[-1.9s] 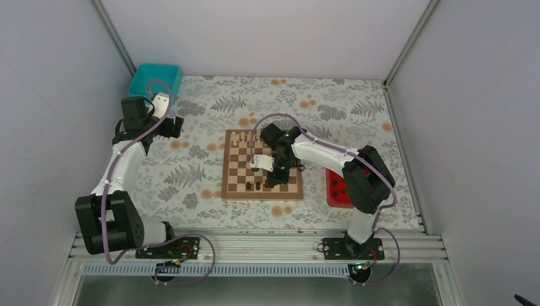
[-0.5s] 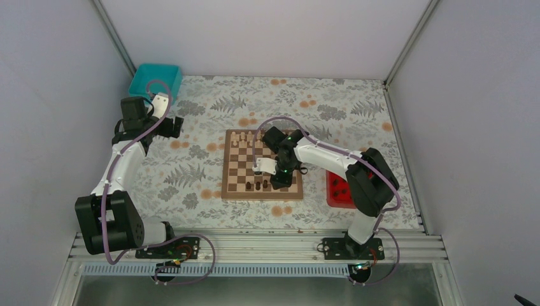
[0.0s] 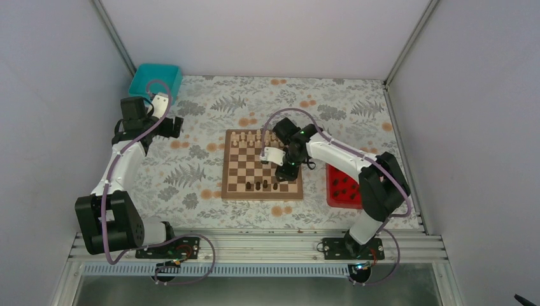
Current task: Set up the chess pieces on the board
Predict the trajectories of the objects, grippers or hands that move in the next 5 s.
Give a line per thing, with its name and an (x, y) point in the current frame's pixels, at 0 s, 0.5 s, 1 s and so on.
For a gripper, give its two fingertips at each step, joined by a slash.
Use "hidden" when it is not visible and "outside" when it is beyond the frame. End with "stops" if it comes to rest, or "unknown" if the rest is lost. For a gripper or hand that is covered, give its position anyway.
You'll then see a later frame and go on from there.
robot's right gripper: (279, 180)/(281, 171) (277, 178)/(277, 177) (276, 181)/(276, 180) (276, 183)/(276, 182) (276, 183)/(276, 180) (266, 174)/(266, 172) (263, 177)/(263, 175) (264, 183)/(264, 182) (265, 182)/(266, 179) (299, 156)/(304, 146) (336, 177)/(345, 166)

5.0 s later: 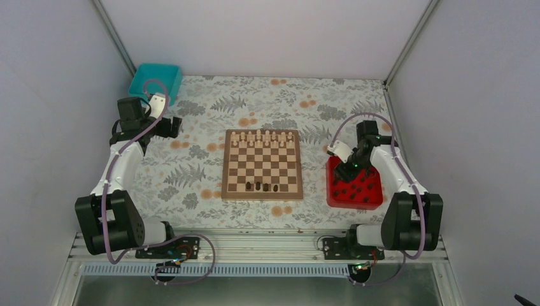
dark chess pawn: hidden (336, 169) (336, 170) (335, 168) (332, 160) (312, 166) (297, 174) (293, 176) stops
robot's right gripper: (335, 177)/(345, 166) (335, 170)/(341, 163) (334, 173)/(340, 167) (336, 172)/(339, 170) (338, 160)/(339, 159) (307, 168)/(308, 166) (294, 177)/(294, 175) (292, 179)/(293, 178) (292, 179)/(293, 178) (292, 182)/(296, 174) (318, 168)/(324, 159)

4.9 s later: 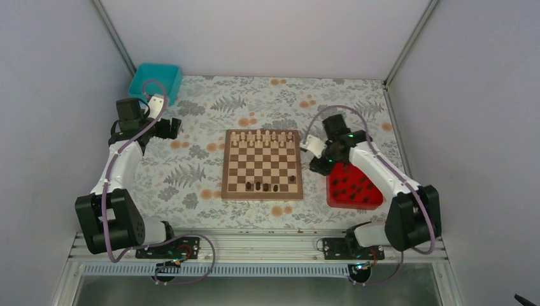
dark chess knight: (335, 183) (335, 183) (335, 183) (321, 175) (308, 166) (294, 175) (284, 184) stops
robot's right gripper: (312, 169)/(317, 160) (336, 183)/(342, 176) (335, 185)/(339, 180) (338, 173)/(340, 171) (308, 163)/(309, 160) (285, 180)/(286, 178) (284, 185)/(285, 182) (285, 187)/(285, 184) (287, 184)/(289, 175) (330, 165)/(336, 157) (342, 181)/(348, 174)

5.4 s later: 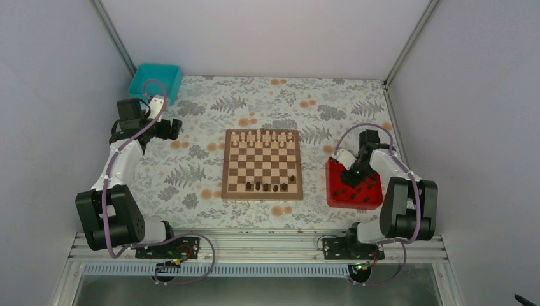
dark chess pawn: (344, 180) (344, 180) (332, 158) (303, 165) (283, 175) (283, 178) stops
robot's right gripper: (344, 182)/(349, 177) (346, 181)/(347, 179) (331, 156)/(332, 154) (291, 166)/(292, 164) (282, 175)/(283, 174) (283, 178)/(284, 177) (283, 179)/(284, 178) (284, 181)/(285, 173) (311, 155)/(316, 145) (338, 184)/(345, 176) (337, 193)/(343, 185)

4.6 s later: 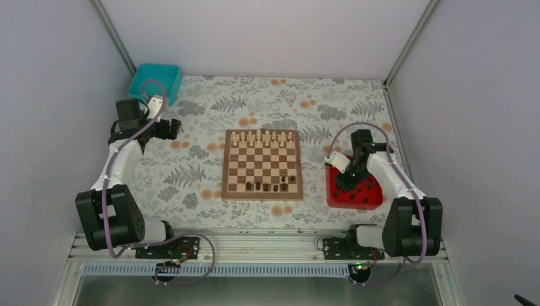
dark chess knight: (335, 194) (335, 194) (337, 192) (327, 172) (284, 157) (247, 169) (240, 183) stops
robot's right gripper: (338, 187)/(344, 179) (337, 194)/(343, 186) (336, 194)/(339, 190) (339, 168)/(341, 165) (278, 150)/(279, 146) (245, 172)/(245, 168) (240, 184)/(239, 180) (241, 187)/(240, 184) (241, 185)/(240, 175) (328, 140)/(335, 130) (357, 184)/(366, 177)

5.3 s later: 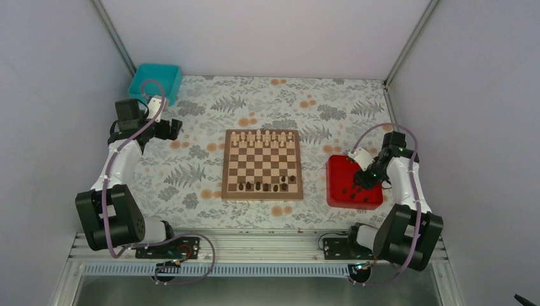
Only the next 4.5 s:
dark chess pawn: (354, 187) (354, 187) (354, 187) (349, 176) (334, 146) hidden (232, 172) (232, 175) (232, 177) (232, 180)
robot's right gripper: (355, 182)/(363, 175) (354, 183)/(360, 178) (353, 188)/(359, 183) (355, 183)/(357, 182) (316, 133)/(317, 131) (245, 152)/(245, 149) (236, 173)/(236, 170) (233, 181)/(233, 178) (233, 182)/(232, 177) (239, 163)/(239, 153)

